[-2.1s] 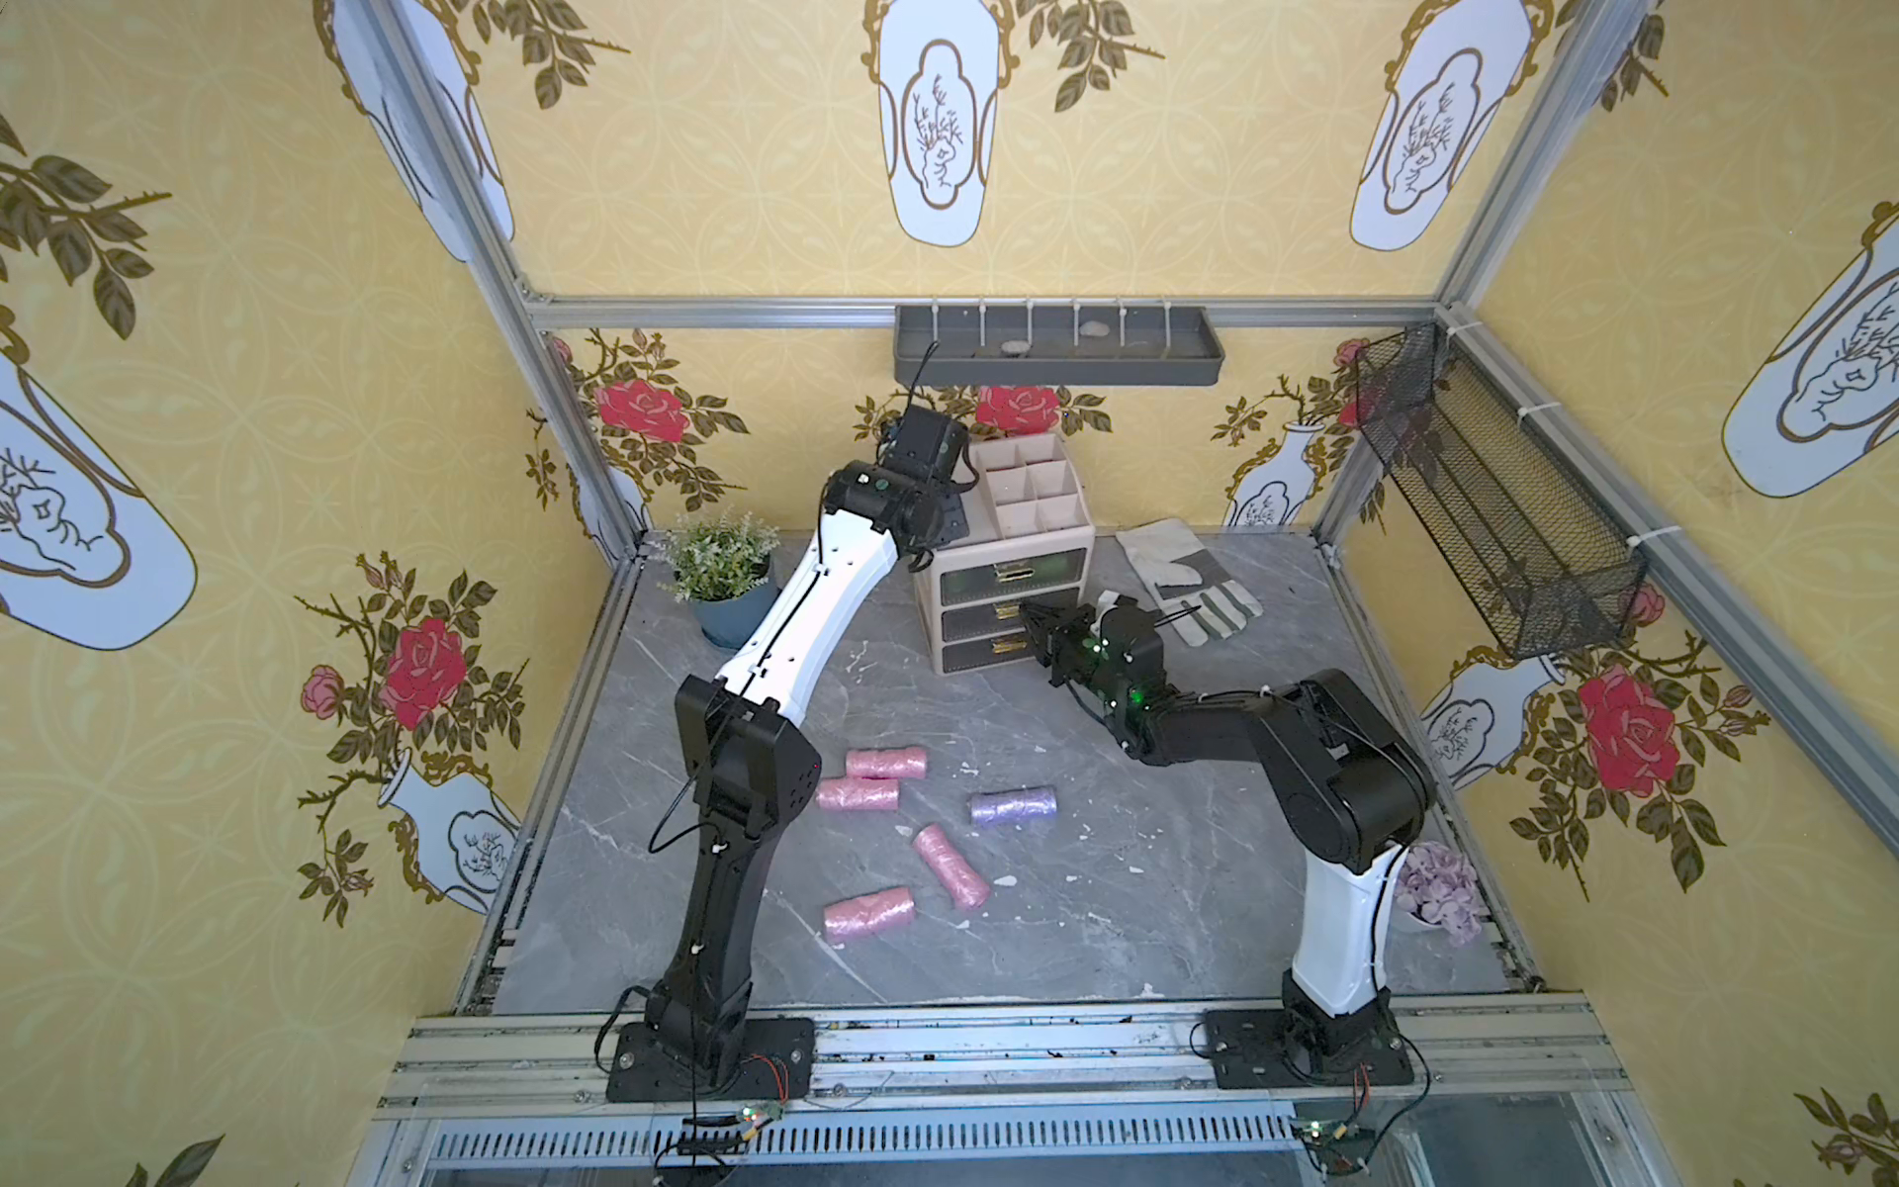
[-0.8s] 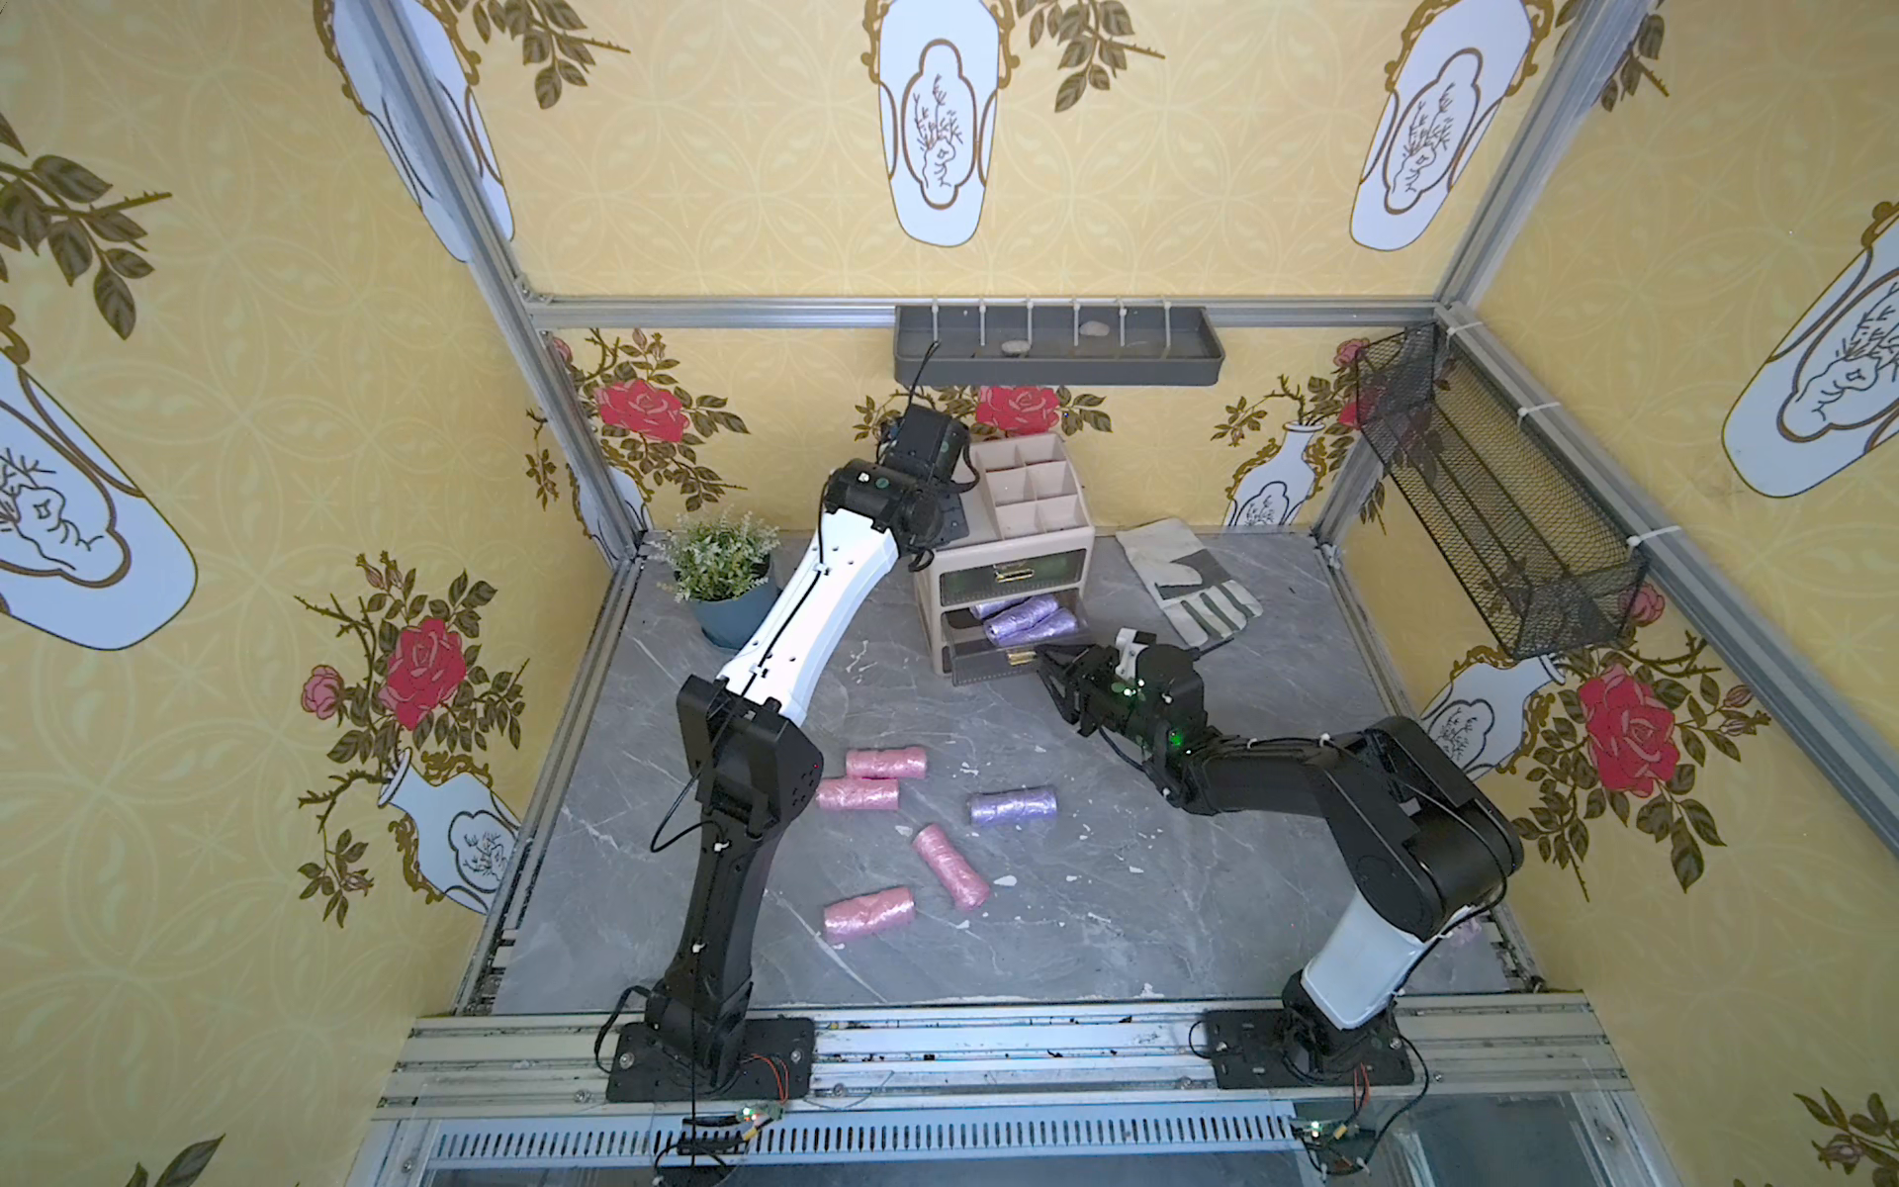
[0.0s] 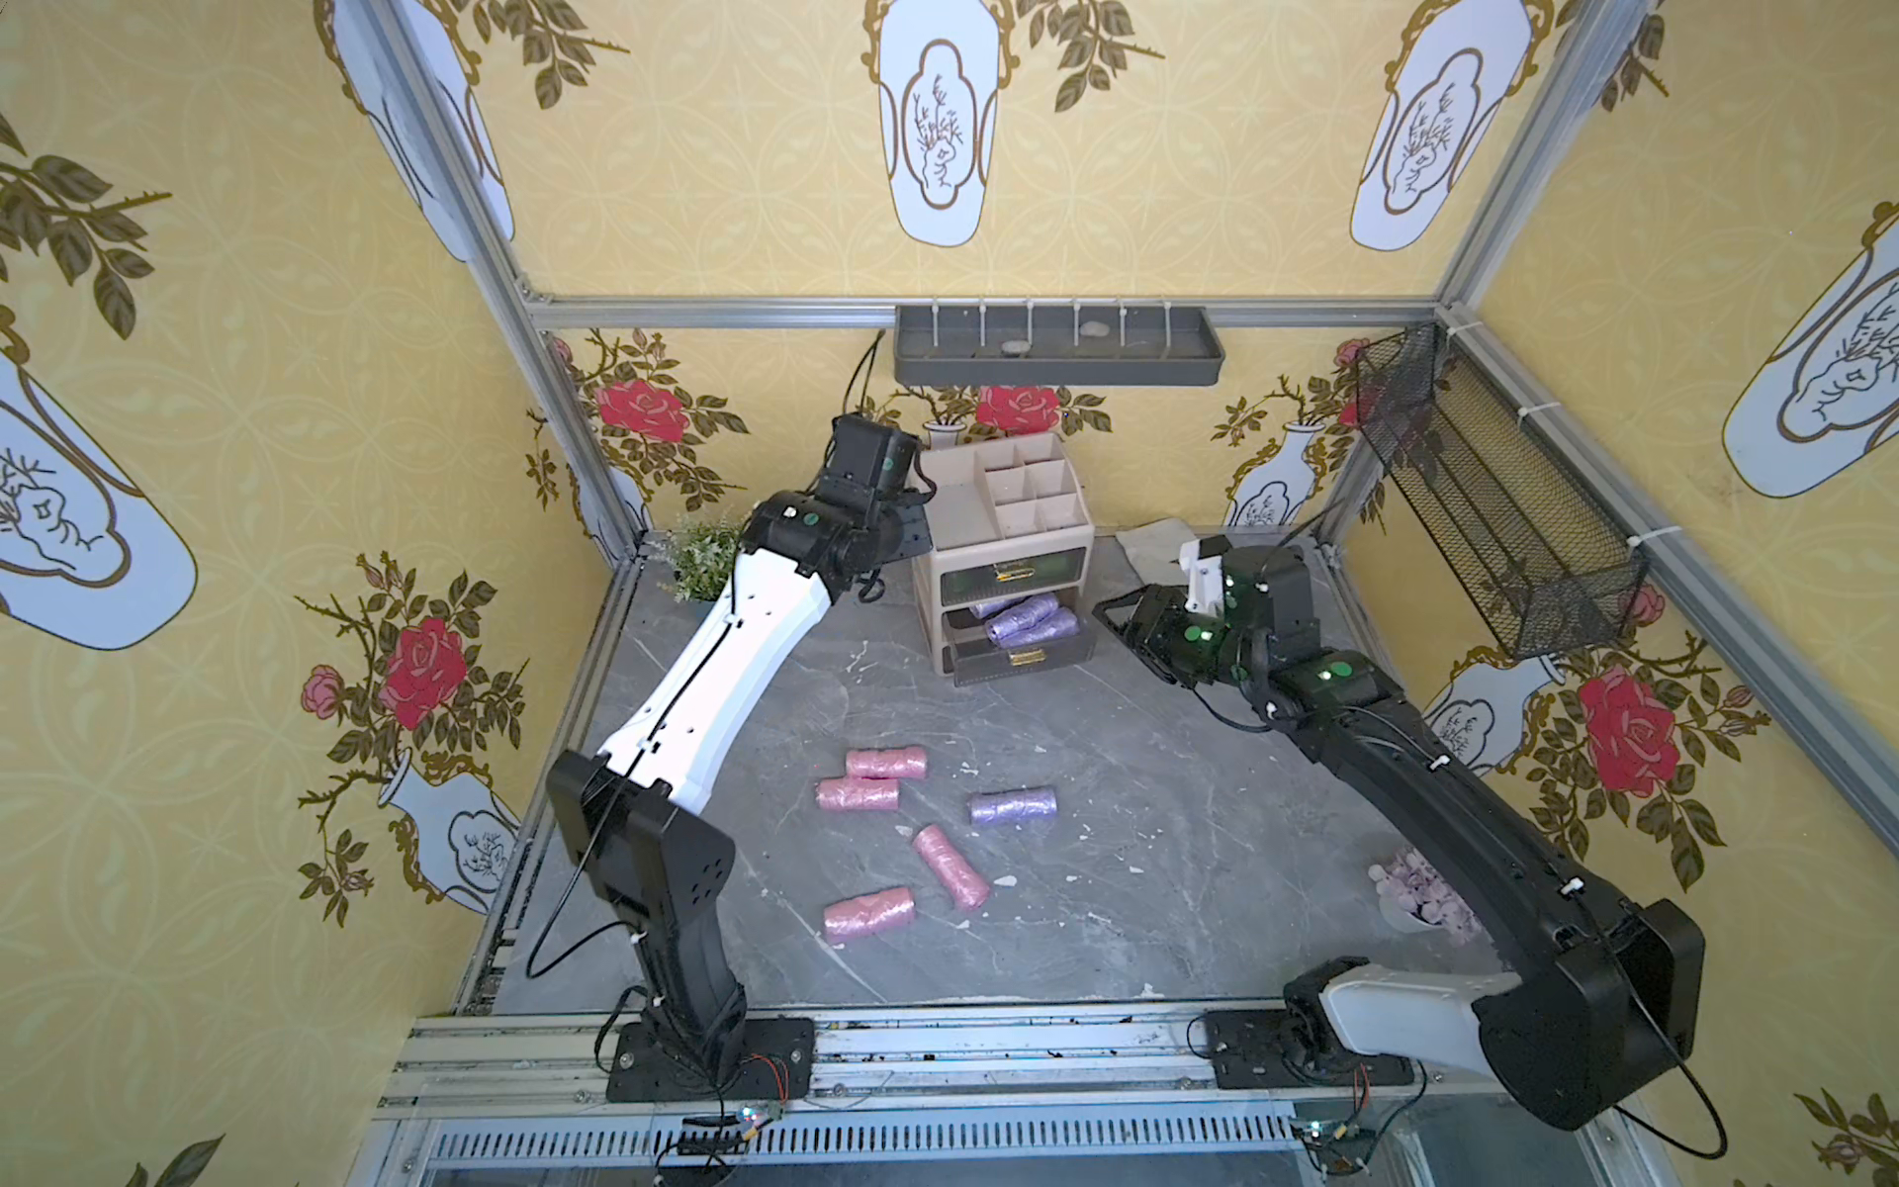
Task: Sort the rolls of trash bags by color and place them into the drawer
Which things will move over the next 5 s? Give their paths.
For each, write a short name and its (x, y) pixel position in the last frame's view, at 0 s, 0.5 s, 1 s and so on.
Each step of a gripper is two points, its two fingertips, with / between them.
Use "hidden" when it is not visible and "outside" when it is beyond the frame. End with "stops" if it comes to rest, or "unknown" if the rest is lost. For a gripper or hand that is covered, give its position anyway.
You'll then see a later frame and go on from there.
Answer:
purple trash bag roll: (1012, 804) (1012, 804) (1012, 804) (1012, 804) (1009, 807) (1006, 786) (1006, 685) (990, 665) (982, 649) (976, 637) (976, 632)
robot's left gripper: (878, 529)/(910, 521) (785, 617)/(823, 609) (766, 678)/(804, 671) (769, 683)/(807, 676) (769, 683)/(806, 676) (769, 683)/(805, 677) (765, 682)/(801, 676) (752, 684)/(788, 677) (747, 694)/(783, 687) stops
robot's right gripper: (1092, 610)/(1113, 630) (1008, 759)/(1044, 750) (1003, 835)/(1041, 802) (1010, 833)/(1042, 787) (1021, 839)/(1044, 806) (1028, 806)/(1034, 799) (1034, 708)/(1043, 702) (1033, 661)/(1042, 653) (1029, 645)/(1036, 636) (1025, 632)/(1032, 622) (1006, 623)/(1015, 611)

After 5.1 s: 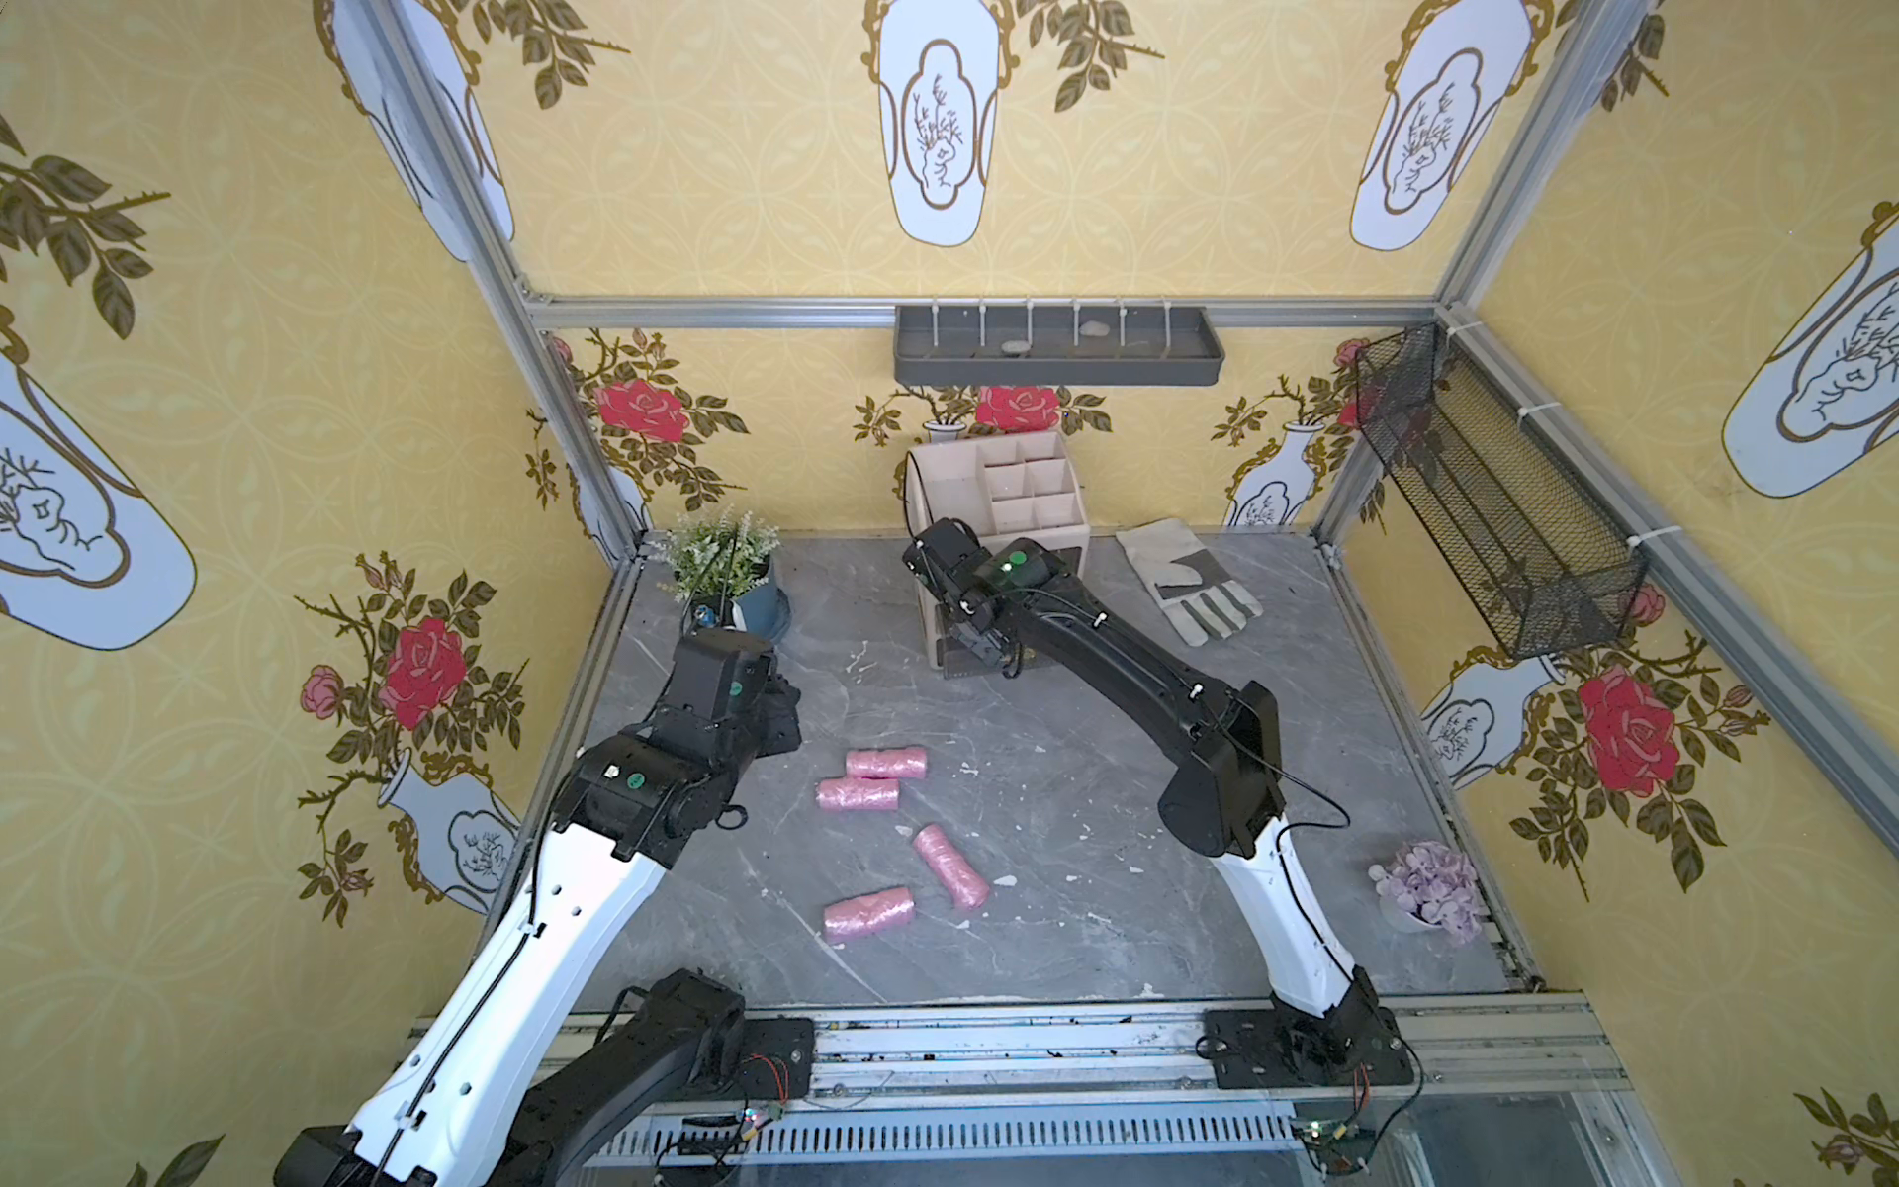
robot's left gripper: (744, 698)/(781, 691) (745, 697)/(781, 690) (746, 697)/(782, 691) (745, 697)/(782, 690) (744, 697)/(780, 690) (752, 675)/(790, 669) (843, 526)/(878, 521) (895, 513)/(927, 510) (906, 514)/(924, 512) stops
robot's right gripper: (1003, 621)/(1013, 609) (993, 623)/(1004, 612) (984, 621)/(1000, 611) (972, 620)/(983, 613) (958, 633)/(982, 620) (970, 631)/(1011, 613) (1091, 664)/(1119, 681) (1112, 691)/(1137, 714) (1085, 726)/(1108, 747) (1055, 718)/(1070, 737) (1038, 654)/(1049, 672)

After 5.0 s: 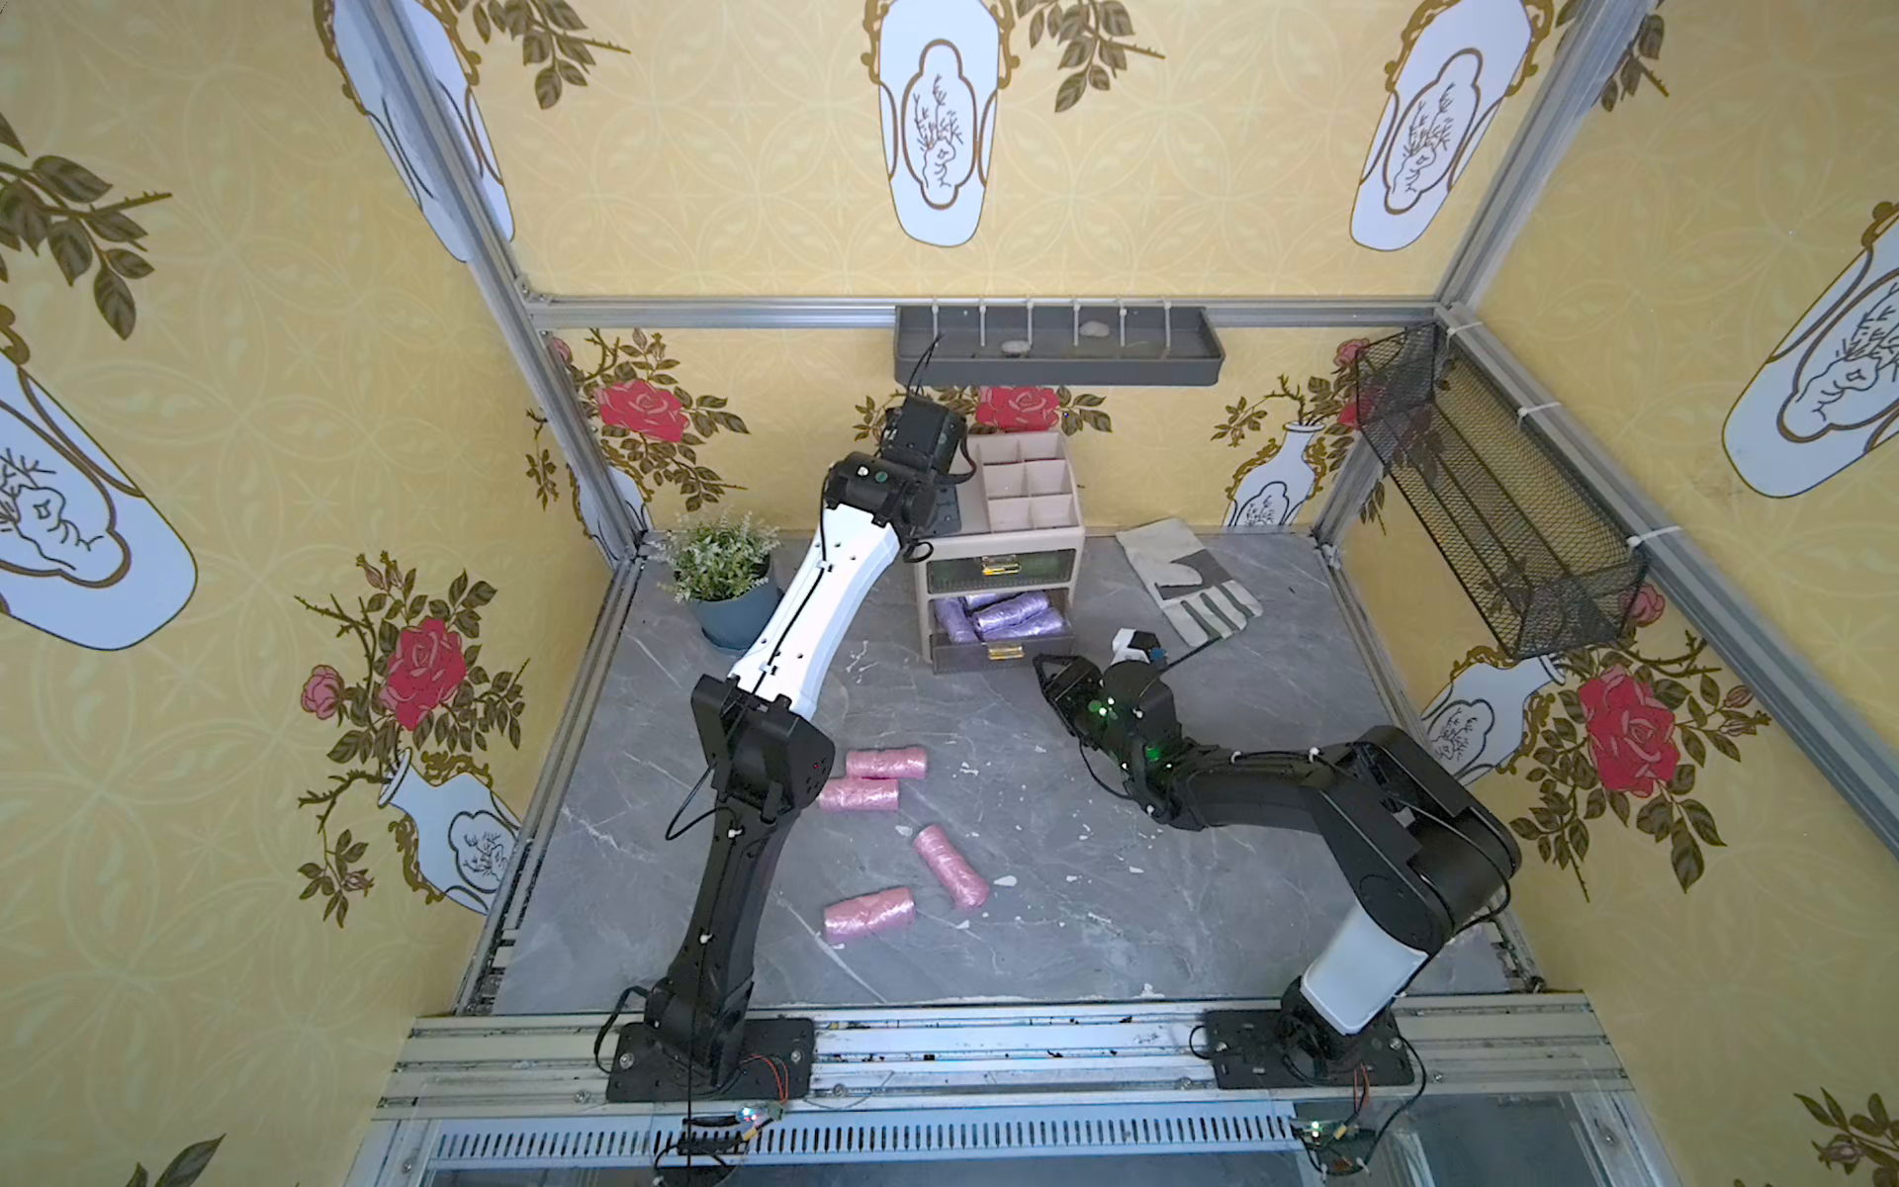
robot's right gripper: (1038, 657)/(1049, 675) (1035, 615)/(1045, 633) (1020, 594)/(1030, 612) (1028, 645)/(1037, 663) (1015, 652)/(1018, 669) (1011, 632)/(1013, 648) (1010, 623)/(1011, 637) (1012, 622)/(1012, 632) (1013, 621)/(1012, 629) (1015, 628)/(1015, 632) (1018, 660)/(1017, 664)

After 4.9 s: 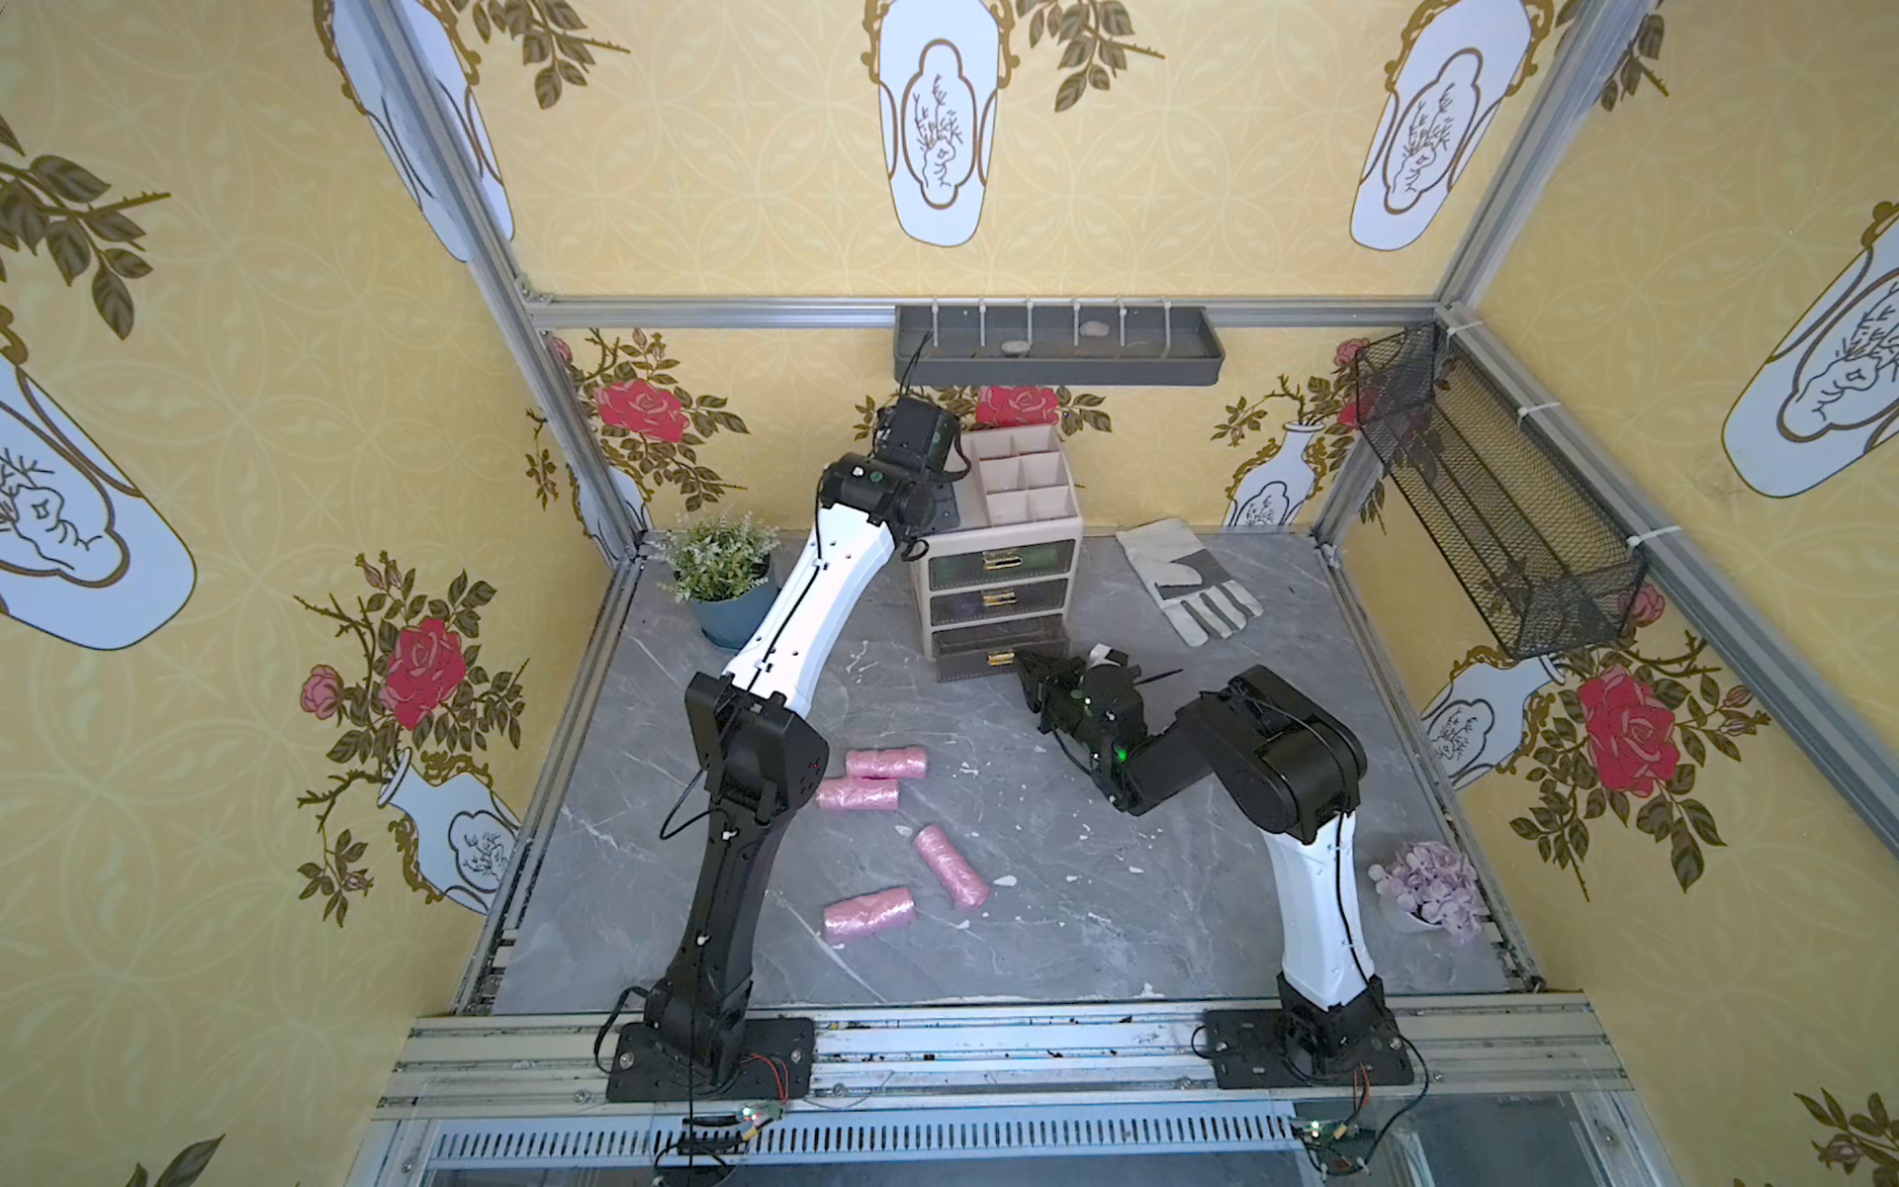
pink trash bag roll: (949, 867) (949, 867) (949, 867) (949, 867) (949, 867) (949, 867) (949, 867) (949, 867) (949, 867) (952, 867) (976, 805)
robot's left gripper: (920, 513)/(924, 512) (920, 515)/(924, 515) (920, 515)/(924, 515) (921, 517)/(926, 516) (923, 517)/(927, 516) (905, 522)/(935, 515) (841, 520)/(895, 512) (724, 693)/(782, 680) (707, 770)/(764, 757) stops
robot's right gripper: (1018, 654)/(1018, 659) (1016, 682)/(1016, 686) (1034, 696)/(1034, 701) (1035, 703)/(1035, 707) (1036, 711)/(1036, 712) (1037, 704)/(1039, 724) (1050, 662)/(1065, 687) (938, 770)/(981, 765) (918, 853)/(969, 832) (940, 882)/(972, 866) (965, 843)/(976, 838)

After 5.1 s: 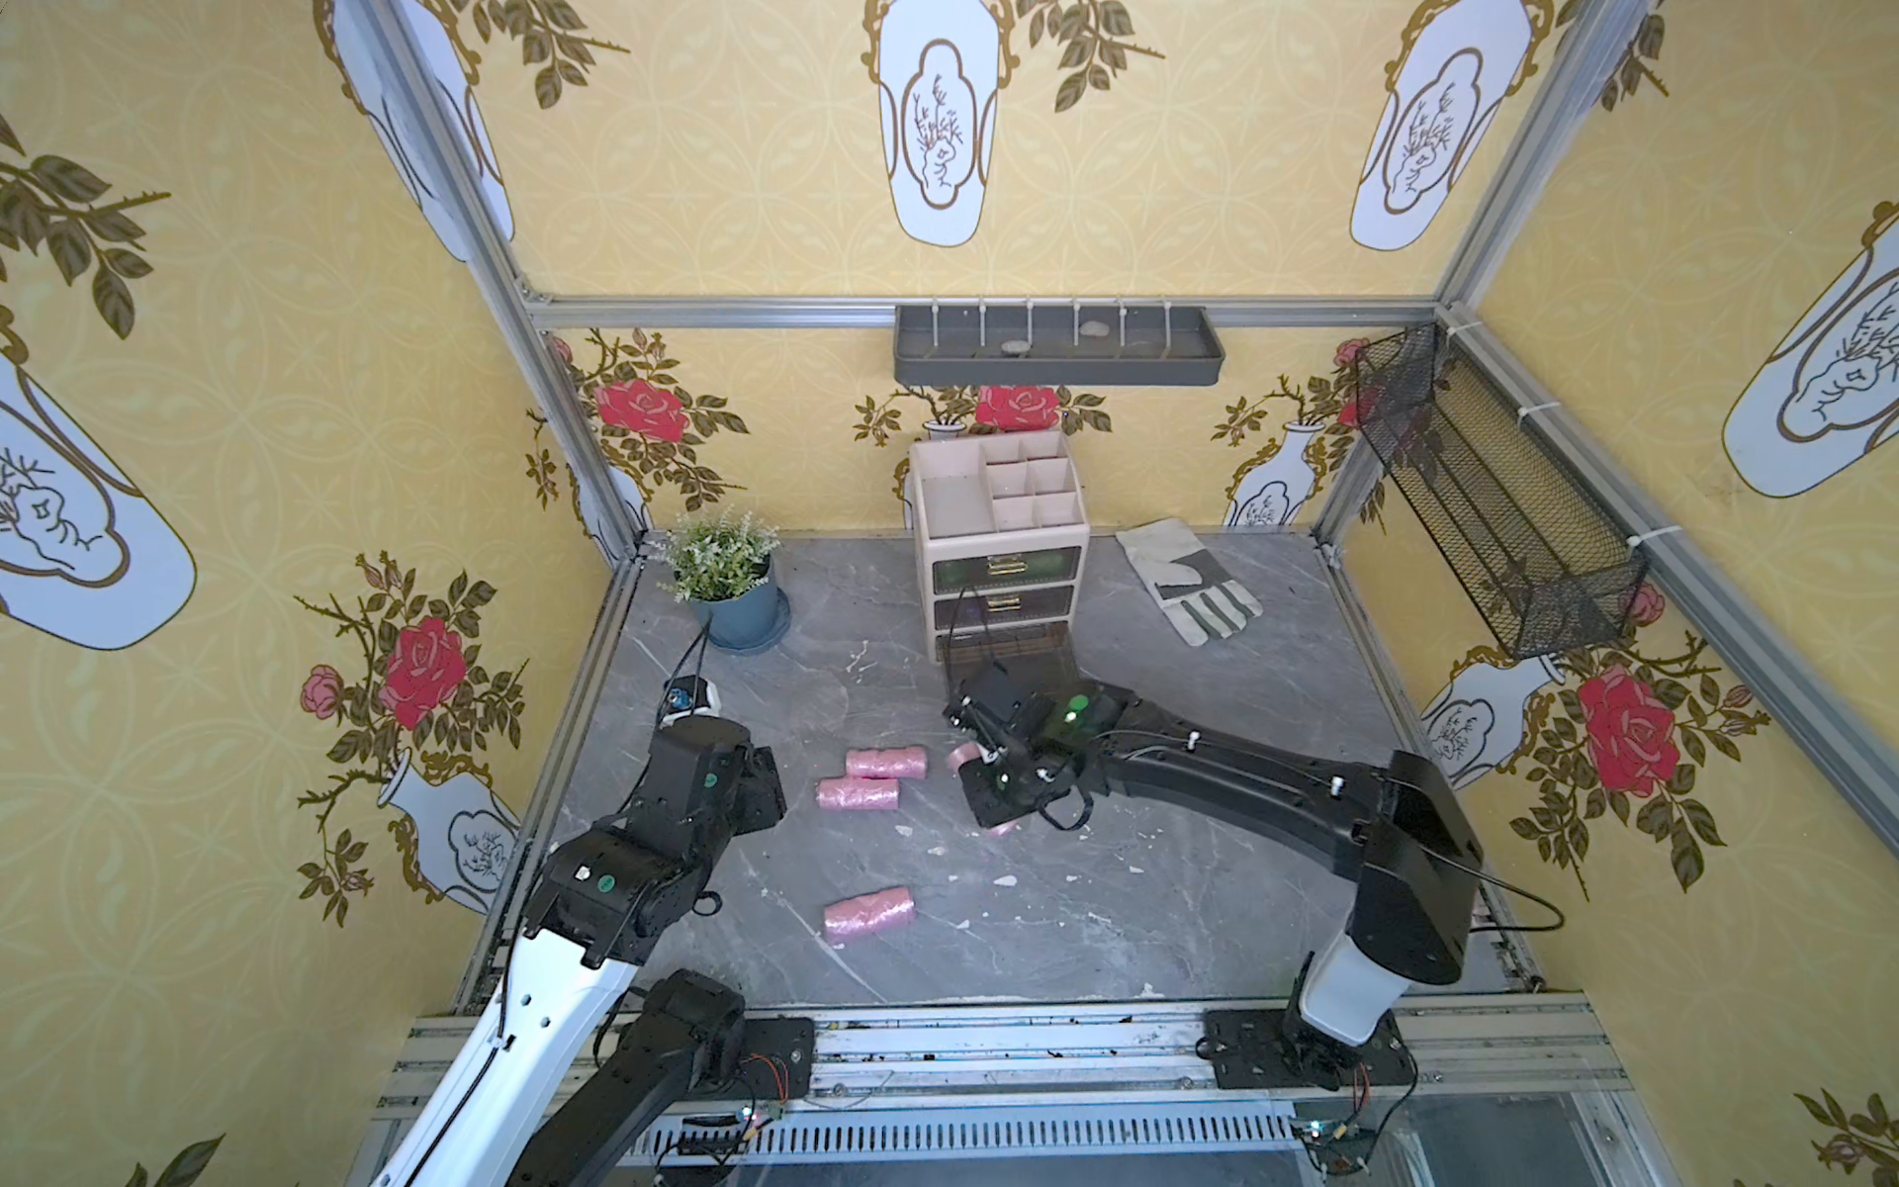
pink trash bag roll: (982, 789) (1040, 695) (1049, 682) (1047, 668) (1030, 652) (1019, 646) stops
robot's left gripper: (714, 772)/(770, 759) (708, 771)/(765, 757) (710, 772)/(765, 758) (712, 773)/(767, 758) (715, 772)/(770, 758) (717, 770)/(771, 756) (717, 770)/(772, 756) (715, 770)/(771, 756) (751, 776)/(791, 766) (829, 860)/(882, 864) (855, 884)/(908, 903)
robot's right gripper: (981, 802)/(992, 798) (1063, 683)/(1074, 683) (1049, 686)/(1056, 693) (1039, 657)/(1042, 667) (1018, 646)/(1021, 655) (1014, 633)/(1017, 647) (1009, 623)/(1016, 648) (1018, 610)/(1027, 639) (1088, 633)/(1107, 667) (1156, 663)/(1178, 700) (1159, 684)/(1183, 722)

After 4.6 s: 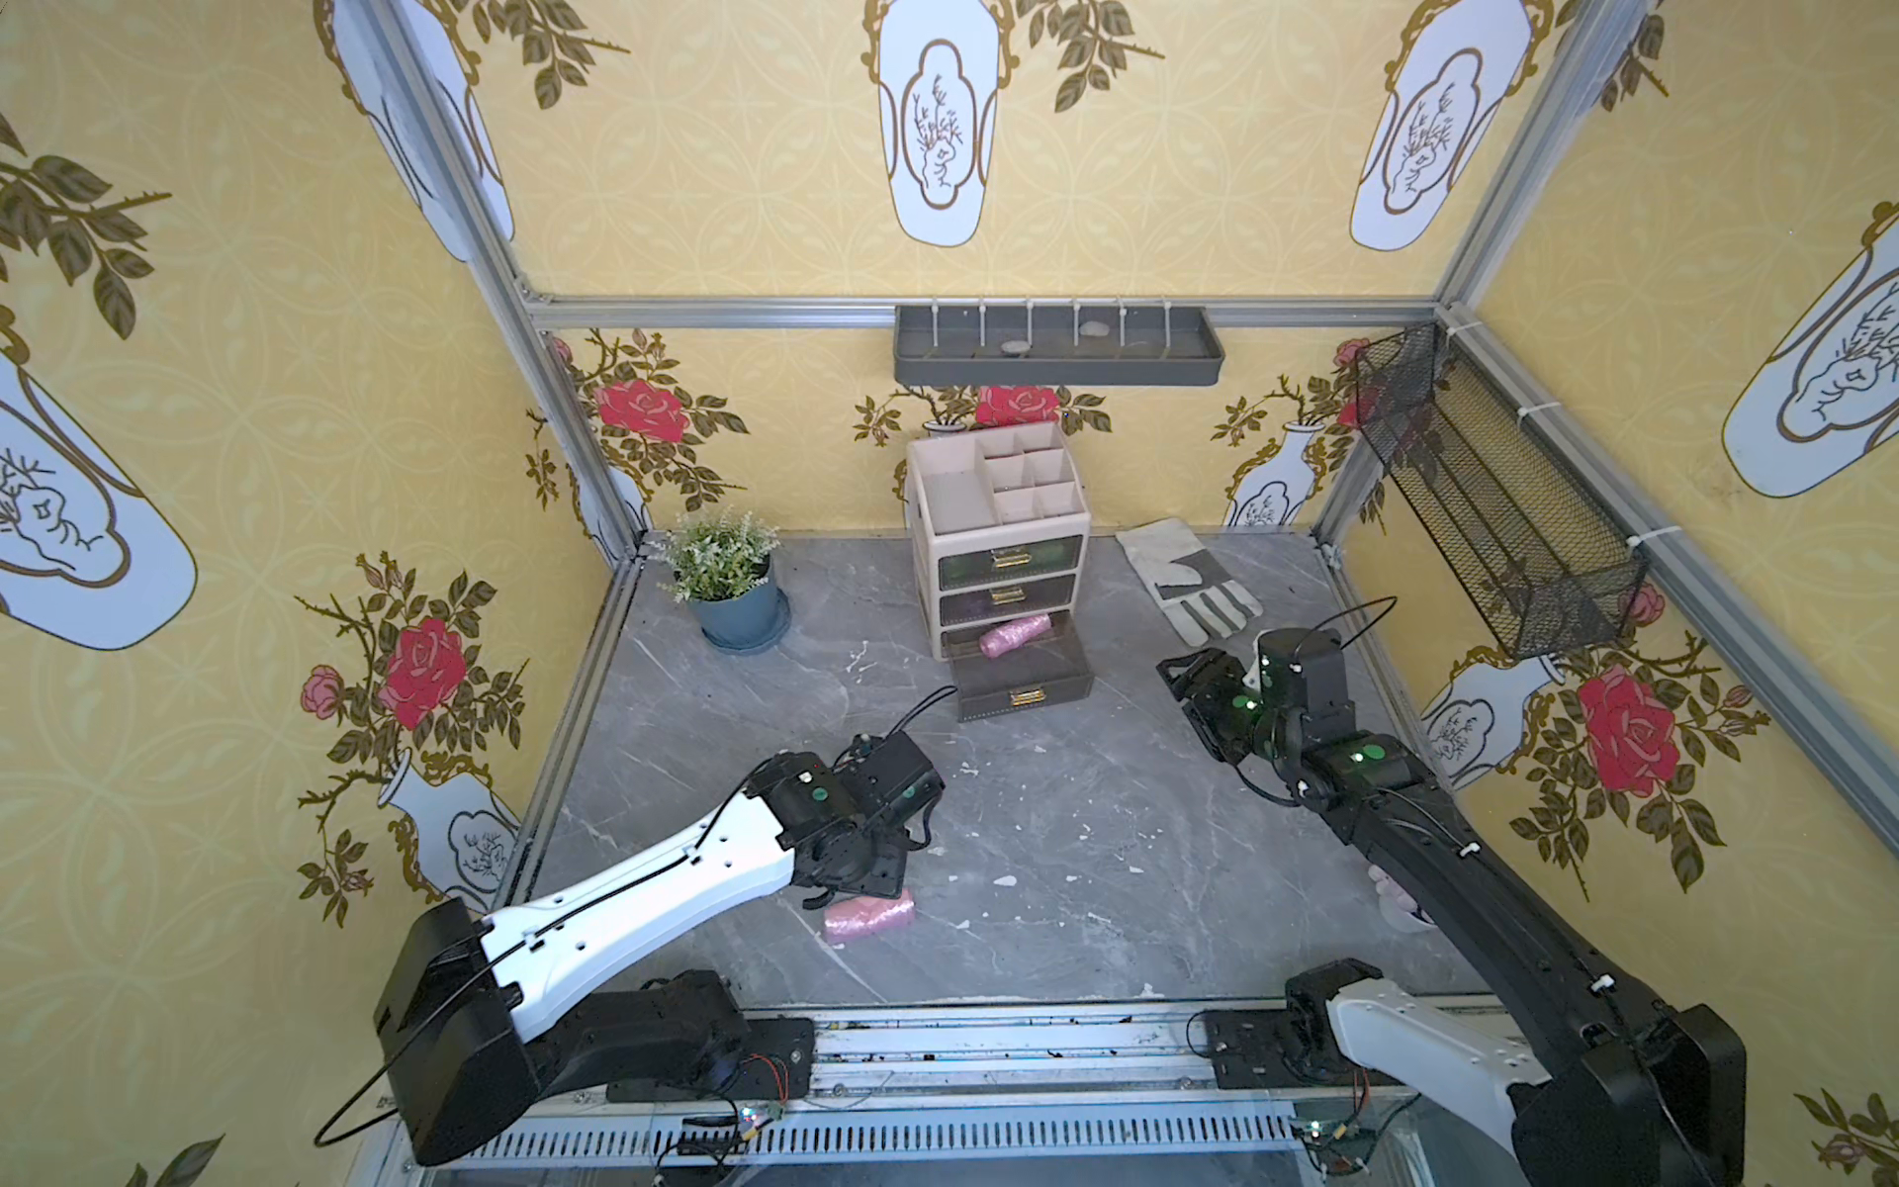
pink trash bag roll: (869, 911) (869, 914) (869, 924) (865, 933) (899, 894) (908, 887) (906, 894) (910, 884) (925, 827) (967, 703) (1003, 653)
robot's left gripper: (833, 864)/(887, 871) (860, 889)/(912, 911) (862, 917)/(910, 935) (857, 930)/(898, 942) (909, 879)/(927, 883) (893, 870)/(939, 881) (892, 903)/(926, 913) (900, 891)/(928, 901) (919, 833)/(924, 835) (962, 679)/(965, 683) (1012, 644)/(1015, 648)
robot's right gripper: (1160, 666)/(1182, 703) (1157, 686)/(1181, 724) (1154, 693)/(1178, 732) (1153, 698)/(1177, 737) (1155, 696)/(1178, 735) (1154, 697)/(1178, 737) (1153, 703)/(1177, 743) (1151, 697)/(1175, 736) (1152, 694)/(1177, 733) (1172, 693)/(1197, 733) (1190, 710)/(1213, 751)

